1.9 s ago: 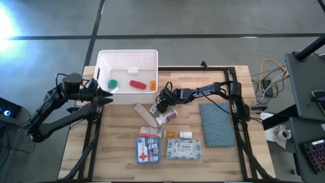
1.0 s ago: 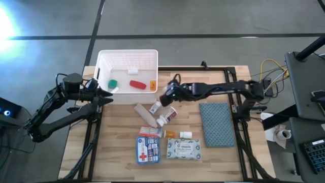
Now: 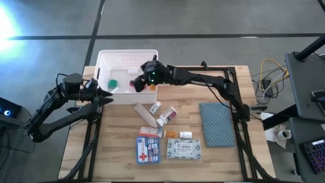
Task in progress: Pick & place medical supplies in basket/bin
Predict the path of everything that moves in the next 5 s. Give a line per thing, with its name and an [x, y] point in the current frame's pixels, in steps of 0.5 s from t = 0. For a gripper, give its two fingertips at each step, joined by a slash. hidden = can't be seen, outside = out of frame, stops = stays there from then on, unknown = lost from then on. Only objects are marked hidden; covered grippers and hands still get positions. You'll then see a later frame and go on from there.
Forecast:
small white gauze roll: [141, 73] [124, 87] [120, 90] [120, 90] [120, 90] hidden [120, 90] stops
robot's left gripper: [114, 95]/[115, 100] [114, 97]/[114, 102] [111, 96]/[109, 102] [113, 93]/[111, 99] [131, 99]/[128, 104] [132, 114]/[129, 121] [135, 127]/[131, 133] [144, 128]/[141, 134] [153, 120]/[148, 128] [153, 116]/[148, 124] [150, 111]/[147, 119]
robot's right gripper: [132, 82]/[139, 77] [156, 92]/[164, 84] [167, 111]/[176, 102] [175, 123]/[184, 114] [181, 125]/[191, 119] [186, 125]/[197, 119] [188, 125]/[197, 118] [188, 128]/[197, 120] [189, 131]/[198, 124] [189, 129]/[198, 121] [188, 129]/[198, 121]

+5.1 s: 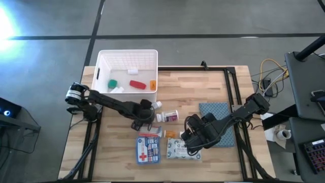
long beige bandage roll: hidden hidden [144, 125] [131, 88] [126, 69] [128, 75] [129, 79] [130, 83] stops
robot's left gripper: [149, 112]/[146, 120] [144, 116]/[142, 121] [145, 123]/[146, 127] [135, 75]/[138, 79] [123, 64]/[127, 69] [127, 66]/[132, 75] [114, 69]/[119, 77] [107, 74]/[113, 81] [108, 77]/[114, 83] stops
robot's right gripper: [188, 128]/[198, 121] [188, 128]/[198, 121] [188, 129]/[197, 121] [187, 125]/[195, 117] [179, 124]/[186, 116] [171, 119]/[178, 111] [160, 111]/[163, 102] [161, 109]/[162, 100] [160, 110]/[160, 101] [156, 110]/[156, 102] [156, 113]/[157, 104]

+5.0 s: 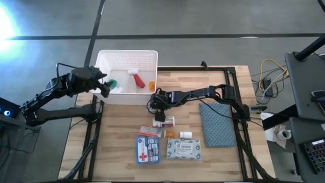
small white labelled pill bottle: [155, 108] hidden [153, 106] [149, 97] [139, 74] [138, 82] [139, 92] stops
large white bottle with purple label: [164, 121] [162, 124] [162, 121] [162, 116] [162, 116] [162, 117] [162, 118] [162, 117] [162, 117] [161, 116] [160, 113]
robot's left gripper: [109, 76]/[115, 82] [109, 75]/[115, 82] [110, 75]/[116, 81] [113, 74]/[119, 80] [109, 72]/[115, 78] [104, 72]/[110, 78] [108, 72]/[114, 78] [110, 73]/[116, 79] stops
robot's right gripper: [156, 113]/[157, 104] [155, 114]/[156, 108] [154, 112]/[155, 108] [155, 108]/[157, 102] [138, 74]/[142, 69] [138, 77]/[144, 67] [167, 99]/[169, 88] [170, 116]/[171, 103] [165, 121]/[166, 109] [162, 122]/[164, 111] [162, 122]/[166, 113]

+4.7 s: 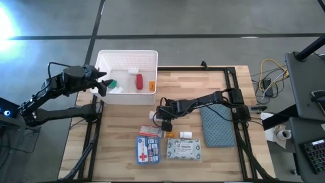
large white bottle with purple label: [160, 116] [160, 111] [154, 95] [138, 65] [141, 88] [140, 93] stops
robot's left gripper: [110, 74]/[116, 81] [110, 74]/[116, 81] [111, 74]/[116, 80] [110, 73]/[116, 79] [108, 75]/[114, 80] [119, 86]/[121, 93] [124, 90]/[125, 96] [129, 105]/[129, 113] [138, 118]/[138, 126] [148, 130]/[147, 137] [150, 129]/[149, 136]
robot's right gripper: [163, 123]/[165, 113] [162, 119]/[165, 113] [159, 104]/[163, 96] [138, 75]/[144, 70] [139, 79]/[147, 71] [153, 91]/[160, 80] [175, 103]/[184, 92] [188, 118]/[198, 109] [189, 124]/[198, 114] [191, 127]/[199, 117] [191, 127]/[199, 117]

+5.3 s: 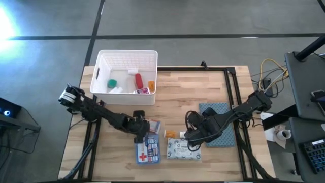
red and white bandage box: [149, 126] [147, 118] [148, 117] [148, 101] [148, 84] [135, 84] [120, 88] [117, 89] stops
robot's left gripper: [149, 125]/[149, 131] [147, 120]/[147, 125] [149, 121]/[149, 122] [158, 120]/[158, 120] [153, 96]/[153, 96] [126, 75]/[126, 75] [121, 74]/[124, 79] [122, 93]/[124, 99] [123, 117]/[125, 122] [129, 133]/[131, 139] [133, 139]/[135, 146]
robot's right gripper: [191, 127]/[199, 117] [191, 127]/[200, 117] [190, 127]/[200, 117] [190, 126]/[199, 117] [190, 125]/[199, 116] [187, 121]/[197, 112] [180, 128]/[187, 117] [176, 132]/[180, 120] [171, 137]/[175, 126] [163, 142]/[168, 132] [158, 149]/[166, 142]

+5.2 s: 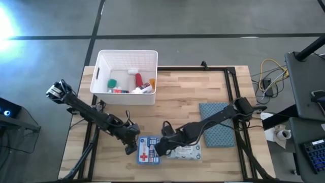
blue first aid kit: [149, 150] [149, 150] [147, 152] [145, 154] [146, 149] [148, 147] [149, 146] [150, 135] [150, 102] [145, 76] [140, 75]
robot's left gripper: [136, 142]/[137, 148] [137, 145]/[138, 151] [137, 144]/[139, 150] [137, 146]/[139, 152] [136, 146]/[138, 152] [136, 145]/[138, 151] [137, 144]/[139, 150] [137, 136]/[139, 142] [132, 129]/[132, 135] [133, 120]/[135, 125] [135, 112]/[138, 116]
robot's right gripper: [158, 149]/[167, 144] [154, 145]/[164, 143] [153, 148]/[162, 146] [149, 149]/[158, 146] [144, 140]/[152, 137] [144, 144]/[152, 139] [146, 143]/[151, 140] [148, 138]/[152, 135] [154, 96]/[159, 94] [147, 70]/[151, 69] [133, 67]/[138, 66]

